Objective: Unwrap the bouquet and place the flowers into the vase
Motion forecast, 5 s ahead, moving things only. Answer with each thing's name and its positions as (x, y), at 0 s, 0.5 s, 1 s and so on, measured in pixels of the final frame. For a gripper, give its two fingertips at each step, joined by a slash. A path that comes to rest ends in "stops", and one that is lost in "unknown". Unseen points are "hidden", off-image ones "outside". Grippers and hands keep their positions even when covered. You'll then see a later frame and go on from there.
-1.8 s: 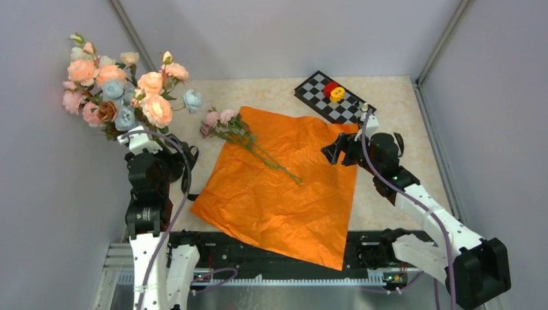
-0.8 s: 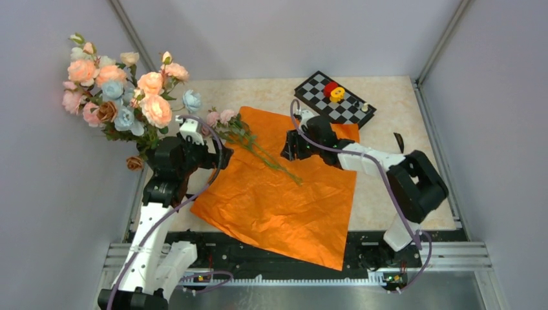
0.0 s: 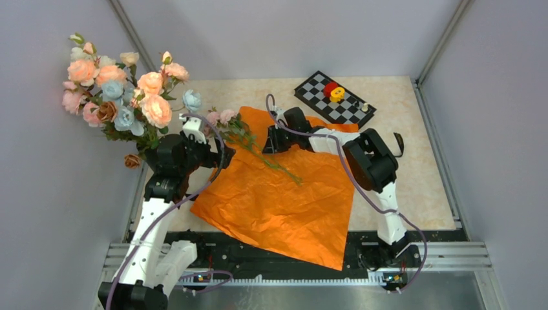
pink peony stem: (241, 134) (241, 134) (240, 134) (249, 129) (256, 113) (265, 90) (267, 69) (253, 73) (243, 82) stops
robot's left gripper: (212, 146)/(234, 150) (213, 146)/(235, 150) (213, 146)/(235, 150) (213, 146)/(235, 150) (214, 146)/(235, 150) (227, 146)/(246, 150) (248, 132)/(263, 139) (253, 99)/(262, 107) (260, 99)/(261, 100) stops
robot's right gripper: (262, 153)/(266, 152) (259, 154)/(261, 153) (257, 153)/(258, 153) (262, 149)/(262, 149) (266, 137)/(267, 137) (276, 125)/(276, 125) (283, 112)/(283, 112) (276, 130)/(276, 130) (273, 135)/(273, 135) (273, 135)/(273, 135) (271, 140)/(280, 125)

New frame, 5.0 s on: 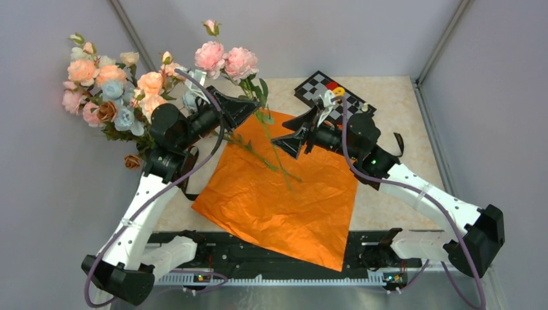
pink peony stem: (244, 85) (221, 94) (188, 100) (147, 104) (139, 108) (145, 110) (154, 107) (159, 106) (162, 110) (161, 114) (159, 117)
robot's left gripper: (259, 102)/(259, 102) (233, 113)/(233, 113) (197, 116)/(197, 116) (164, 107)/(164, 107) (140, 102)/(140, 102) (148, 104)/(148, 104) (150, 98)/(150, 98) (155, 99)/(155, 99) (157, 105)/(157, 105) (157, 112)/(157, 112) (156, 116)/(156, 116)
robot's right gripper: (271, 139)/(281, 124) (291, 126)/(309, 117) (322, 121)/(342, 120) (324, 123)/(343, 124) (325, 122)/(344, 123) (325, 123)/(344, 124) (324, 124)/(343, 125) (323, 124)/(341, 125) stops

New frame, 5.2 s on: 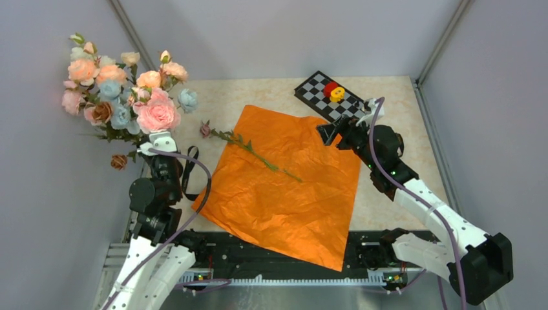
pink peony stem: (158, 119) (155, 122) (151, 128) (150, 131) (155, 124) (153, 118) (149, 117) (150, 118) (153, 120) (156, 124) (158, 129)
robot's left gripper: (157, 120)/(157, 120) (157, 125)/(157, 125) (156, 129)/(156, 129) (152, 132)/(152, 132) (151, 126)/(151, 126) (146, 126)/(146, 126) (147, 128)/(147, 128) (149, 129)/(149, 129) (151, 136)/(165, 133) (149, 140)/(180, 136) (165, 148)/(195, 145)

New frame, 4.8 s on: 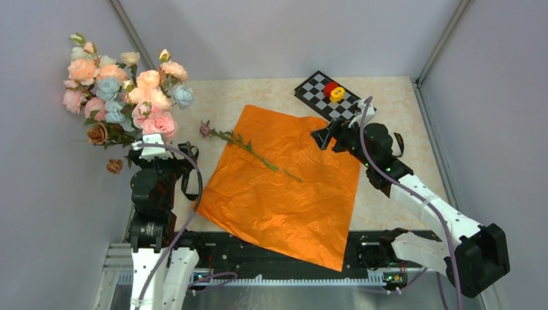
pink peony stem: (158, 128) (160, 129) (154, 134) (144, 142) stops
mauve rose stem: (243, 147) (243, 147) (243, 147) (243, 147) (243, 147) (243, 147) (243, 147) (250, 141) (260, 133) (271, 118) (276, 93)
robot's left gripper: (158, 146)/(188, 142) (178, 148)/(206, 150) (205, 148)/(231, 155) (228, 149)/(250, 159) (228, 141)/(250, 149) (225, 142)/(248, 146) (224, 142)/(247, 146) (224, 142)/(247, 146) (226, 143)/(249, 147) (229, 143)/(251, 148) (249, 120)/(266, 126)
robot's right gripper: (312, 132)/(329, 131) (310, 131)/(326, 129) (305, 133)/(322, 131) (302, 138)/(318, 134) (278, 153)/(290, 147) (266, 159)/(275, 154) (260, 161)/(267, 156) (261, 159)/(266, 155) (270, 156)/(270, 156) (278, 139)/(278, 138) (296, 128)/(297, 128)

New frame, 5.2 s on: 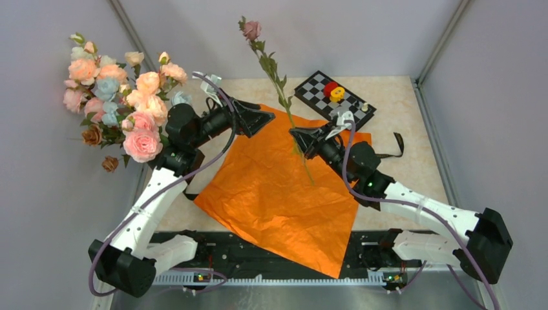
mauve rose stem: (275, 80) (266, 86) (256, 92) (254, 86) (250, 71) (224, 69) (197, 74) (192, 70) (187, 67) (181, 74) (176, 76)
robot's left gripper: (261, 106)/(274, 114) (261, 98)/(274, 102) (265, 97)/(268, 97) (265, 97)/(265, 97) (262, 80)/(262, 80) (227, 90)/(227, 90) (185, 76)/(185, 76) (194, 67)/(194, 67) (186, 65)/(186, 65) (173, 76)/(173, 76) (167, 79)/(167, 79)
robot's right gripper: (292, 128)/(292, 128) (283, 138)/(283, 138) (282, 140)/(282, 140) (282, 140)/(282, 139) (280, 140)/(295, 129) (293, 141)/(311, 132) (307, 141)/(326, 135) stops

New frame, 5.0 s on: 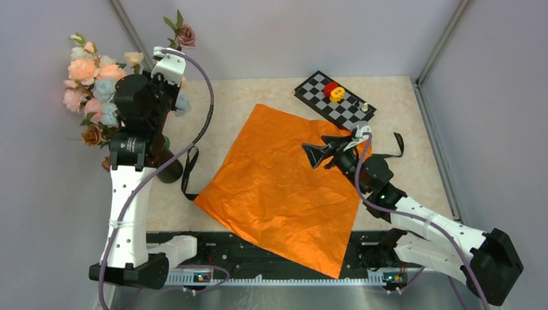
pink peony stem: hidden (133, 137) hidden hidden hidden (122, 144) (122, 144) (122, 144) (122, 145) (119, 150) (110, 153)
mauve rose stem: (176, 76) (171, 78) (165, 75) (158, 72) (154, 68) (163, 79) (164, 74) (165, 73) (165, 75) (168, 85) (164, 88)
robot's left gripper: (167, 80)/(167, 80) (163, 82)/(163, 82) (158, 81)/(158, 81) (152, 79)/(152, 79) (146, 71)/(146, 71) (155, 82)/(155, 82) (156, 73)/(156, 73) (155, 67)/(155, 67) (154, 71)/(154, 71) (156, 86)/(156, 86) (148, 88)/(154, 90)

